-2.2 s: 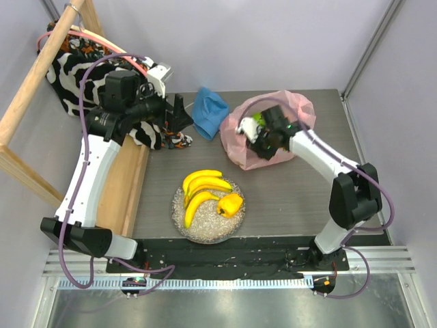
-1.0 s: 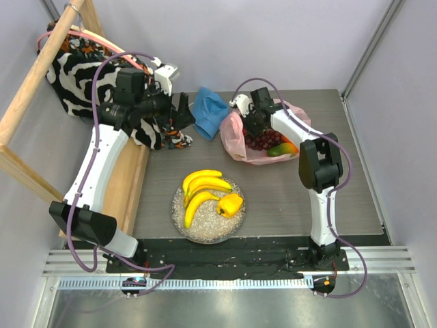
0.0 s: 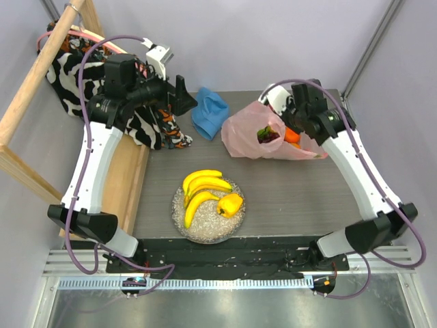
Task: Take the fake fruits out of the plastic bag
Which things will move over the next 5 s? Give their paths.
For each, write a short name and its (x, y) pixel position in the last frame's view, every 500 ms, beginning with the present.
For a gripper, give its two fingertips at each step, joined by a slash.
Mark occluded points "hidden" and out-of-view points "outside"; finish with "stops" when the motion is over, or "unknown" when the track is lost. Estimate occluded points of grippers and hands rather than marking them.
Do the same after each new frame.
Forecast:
pink plastic bag: (270, 133) (266, 139) (273, 135) (271, 159) (268, 167) stops
red dragon fruit: hidden (290, 140) (293, 120) (247, 119) (197, 166) (185, 207) (188, 226) (189, 226) (188, 219) (187, 214) (188, 212)
green-orange mango: (287, 148) (285, 152) hidden (280, 184) (276, 188) hidden hidden hidden hidden hidden hidden
round green fruit: (265, 133) (262, 133) (269, 137) (281, 148) hidden hidden hidden hidden hidden hidden hidden
dark red grapes: (269, 138) (268, 142) (262, 146) (273, 161) (270, 169) hidden (266, 165) (266, 164) (266, 163) (266, 163) hidden
yellow lemon: hidden (274, 127) (286, 137) hidden hidden hidden hidden hidden hidden hidden hidden
bunch of yellow bananas: (204, 192) (204, 192) (204, 192) (204, 192) (204, 192) (204, 192) (203, 192) (203, 190) (202, 187) (202, 185) (202, 183)
robot's left gripper: (177, 90)/(197, 102) (177, 87)/(197, 99) (176, 87)/(196, 99) (169, 90)/(190, 104) (149, 94)/(172, 105) (135, 93)/(159, 102) (128, 100)/(153, 108) stops
robot's right gripper: (292, 120)/(292, 120) (314, 149)/(314, 149) (329, 124)/(329, 124) (269, 128)/(269, 128) (219, 156)/(219, 155) (202, 196)/(201, 195) (204, 206)/(204, 206) (201, 204)/(201, 203) (203, 201)/(203, 200) (207, 200)/(207, 199) (206, 199)/(205, 191)

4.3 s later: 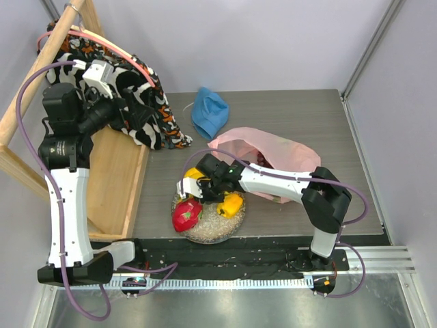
robot's left gripper: (129, 101)/(153, 108) (126, 103)/(150, 108) (128, 101)/(151, 107) (130, 101)/(153, 107) (189, 115)/(204, 120) (217, 139)/(229, 144) (231, 154)/(240, 163) (239, 135)/(239, 135) (234, 150)/(234, 150) (233, 146)/(233, 146) (234, 136)/(234, 136)
robot's right gripper: (207, 202)/(207, 201) (204, 197)/(204, 194) (213, 203)/(212, 189) (243, 167)/(243, 163) (267, 161)/(268, 159) (269, 153)/(271, 151) (267, 150)/(269, 148) (281, 186)/(282, 184) (279, 190)/(283, 180) (269, 160)/(273, 153) (255, 171)/(255, 171)

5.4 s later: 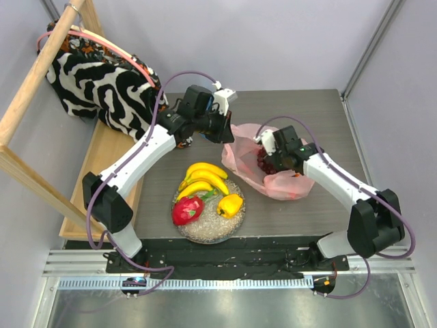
green-orange mango: hidden (274, 185) hidden hidden (274, 165) (243, 173) hidden hidden hidden hidden (203, 225)
robot's left gripper: (233, 139)/(233, 139) (238, 145)/(238, 145) (237, 145)/(238, 145) (238, 146)/(238, 146) (244, 139)/(244, 139) (222, 111)/(238, 119) (171, 95)/(191, 102) (144, 106)/(165, 110) (133, 114)/(153, 114) (134, 115)/(153, 115) (152, 117)/(170, 117)
robot's right gripper: (282, 167)/(282, 167) (276, 180)/(283, 172) (269, 194)/(273, 181) (274, 185)/(278, 176) (270, 163)/(276, 151) (229, 163)/(231, 149) (214, 209)/(208, 196) (207, 230)/(197, 221) (208, 236)/(197, 230) (205, 236)/(191, 229) (218, 224)/(202, 209)

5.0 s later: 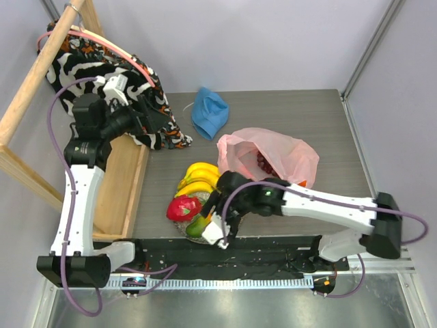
pink plastic bag: (268, 164) (268, 165) (272, 166) (284, 162) (276, 162) (274, 162) (278, 153) (289, 134) (287, 155) (286, 151) (283, 147)
round orange: (299, 182) hidden hidden (301, 177) (301, 177) (297, 177) (300, 166) (311, 142) (310, 157) (311, 155) (308, 146)
round green fruit: hidden hidden hidden (278, 149) (276, 150) hidden hidden (274, 133) hidden (273, 141) (271, 140)
dark red grapes: (269, 164) (269, 164) hidden (276, 163) (270, 163) (269, 162) (269, 162) hidden (284, 155) (280, 152) (280, 150)
robot's left gripper: (152, 117)/(171, 117) (202, 142)/(216, 149) (235, 150)/(235, 150) (261, 119)/(261, 119) (255, 134)/(255, 134) (255, 132)/(255, 132) (254, 125)/(254, 126) (252, 115)/(252, 115) (251, 159)/(251, 160) (257, 148)/(257, 148) (258, 150)/(258, 150)
robot's right gripper: (218, 224)/(202, 209) (249, 192)/(249, 176) (290, 170)/(296, 162) (322, 103)/(332, 97) (276, 167)/(280, 160) (270, 174)/(274, 168) (297, 148)/(303, 146) (330, 120)/(338, 120) (312, 161)/(322, 161) (303, 158)/(317, 156) (303, 155)/(320, 151)

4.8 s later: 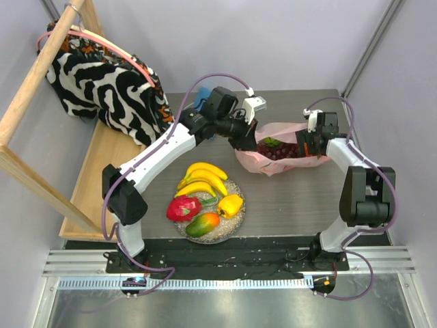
pink plastic bag: (283, 148) (283, 146) (281, 143) (280, 147) (283, 148) (280, 145) (282, 143) (284, 151) (286, 161) (294, 158) (296, 154)
round orange: (309, 148) (306, 143) (305, 142) hidden (305, 141) (299, 132) (301, 125) (295, 142) (299, 175) (278, 159) (263, 191)
round green fruit: (272, 141) (269, 139) (269, 137) hidden hidden hidden hidden (281, 150) (285, 151) hidden (281, 153)
dark red grapes: (279, 150) (280, 149) (283, 148) (280, 151) (283, 150) (282, 147) (283, 148) (289, 157) (288, 167) (294, 171) (289, 168)
yellow lemon: hidden (287, 135) (285, 135) hidden hidden hidden hidden hidden (302, 153) (306, 155) (307, 151)
robot's left gripper: (257, 149)/(258, 149) (258, 149)/(258, 150) (265, 140)/(265, 140) (261, 157)/(261, 157) (266, 167)/(266, 167) (269, 165)/(270, 165) (271, 166)/(272, 166) (250, 135)/(260, 147) (216, 117)/(232, 136) (207, 108)/(224, 125) (190, 101)/(209, 115)
robot's right gripper: (303, 153)/(323, 149) (306, 140)/(310, 139) (304, 143)/(309, 141) (297, 156)/(304, 155) (302, 146)/(320, 145) (293, 133)/(311, 134) (288, 126)/(303, 127) (291, 142)/(304, 138) (300, 185)/(310, 174) (276, 174)/(284, 162) (264, 205)/(264, 185)

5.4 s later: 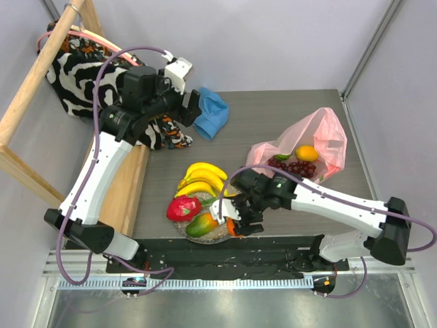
pink plastic bag: (300, 151) (300, 151) (300, 151) (300, 151) (297, 150) (294, 148) (291, 147) stops
round orange: (236, 227) (225, 222) stops
dark red grapes: (292, 169) (292, 169) (292, 169) (292, 169) (291, 168) (289, 167) (286, 166) (284, 165) (287, 168) (285, 168) (286, 165)
robot's left gripper: (181, 97)/(201, 111) (168, 101)/(188, 112) (171, 102)/(190, 112) (193, 108)/(209, 118) (237, 147)/(243, 160) (255, 158)/(255, 158) (255, 157)/(255, 157) (253, 154)/(253, 154) (258, 157)/(259, 158) (260, 162)/(260, 163) (252, 143)/(258, 155)
robot's right gripper: (244, 231)/(237, 213) (231, 227)/(222, 211) (233, 227)/(221, 205) (263, 194)/(264, 165) (295, 188)/(305, 170) (279, 160)/(293, 149) (268, 147)/(284, 140) (280, 141)/(286, 137) (275, 153)/(290, 144) (274, 145)/(289, 137) (281, 149)/(295, 138)

